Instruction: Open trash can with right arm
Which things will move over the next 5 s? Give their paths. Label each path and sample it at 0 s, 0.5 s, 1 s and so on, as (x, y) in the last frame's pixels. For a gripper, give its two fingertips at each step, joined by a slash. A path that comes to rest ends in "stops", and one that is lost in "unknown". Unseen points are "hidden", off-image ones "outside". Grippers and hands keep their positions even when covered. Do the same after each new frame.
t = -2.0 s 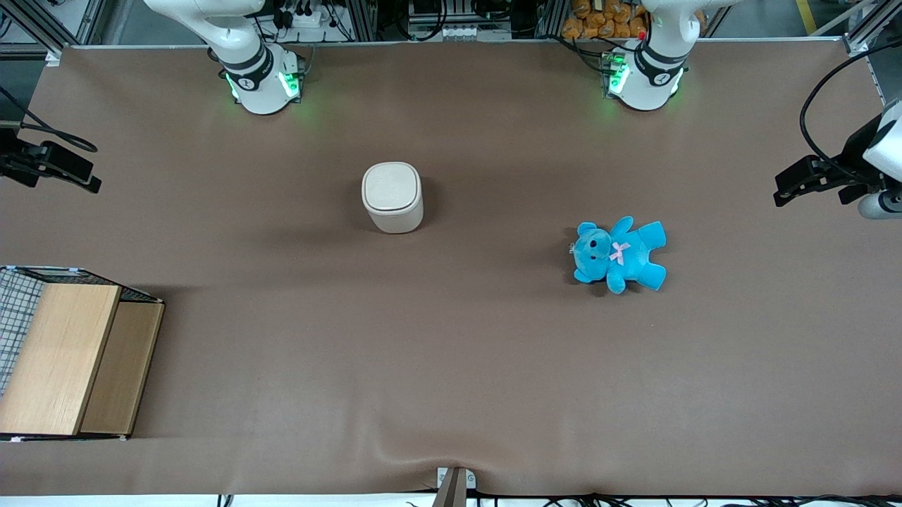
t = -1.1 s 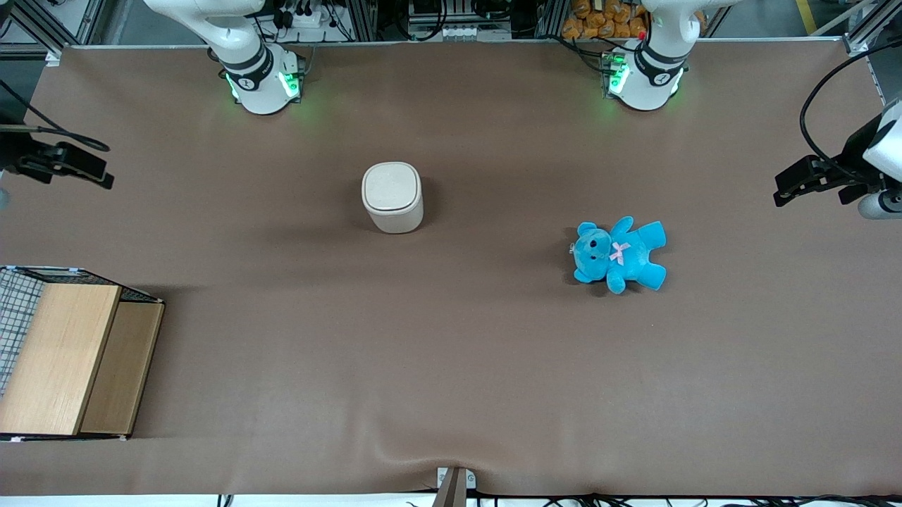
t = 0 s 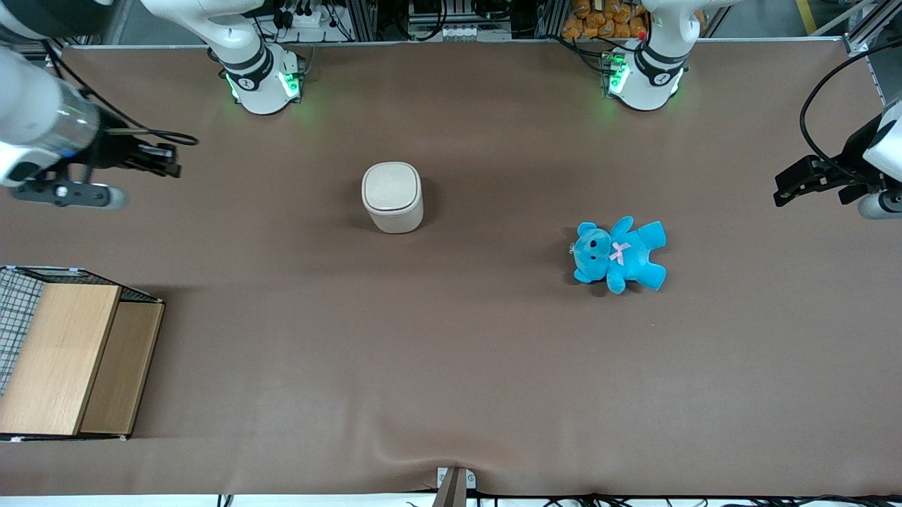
gripper: (164, 171)/(178, 172) (210, 169)/(210, 169) (261, 170)/(262, 170) (314, 173)/(315, 173) (343, 179)/(343, 179) (359, 187)/(359, 187) (369, 193)/(369, 193) stops

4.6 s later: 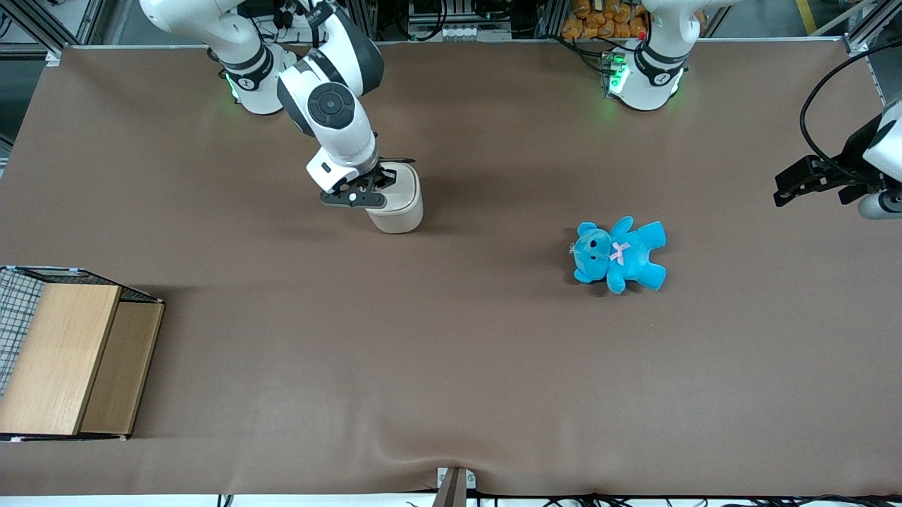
gripper: (372, 190)/(373, 190) (373, 190)/(373, 190) (372, 183)/(372, 183) (385, 173)/(388, 173) (366, 161)/(398, 166) (317, 172)/(362, 185) (255, 193)/(299, 207) (215, 201)/(259, 214) (178, 191)/(224, 203) (133, 162)/(182, 170) (94, 155)/(146, 164)

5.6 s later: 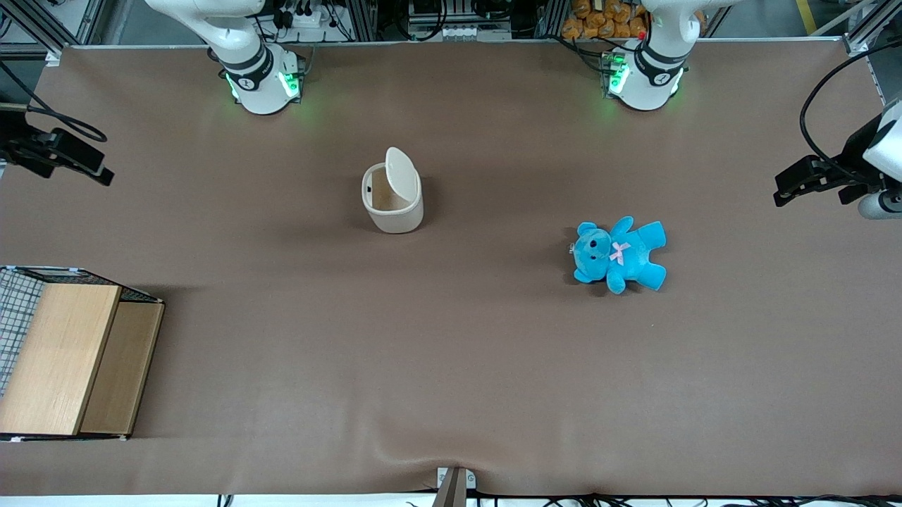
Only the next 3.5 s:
gripper: (53, 174)/(108, 181) (38, 175)/(96, 182) (15, 179)/(74, 186) (22, 183)/(80, 190) stops

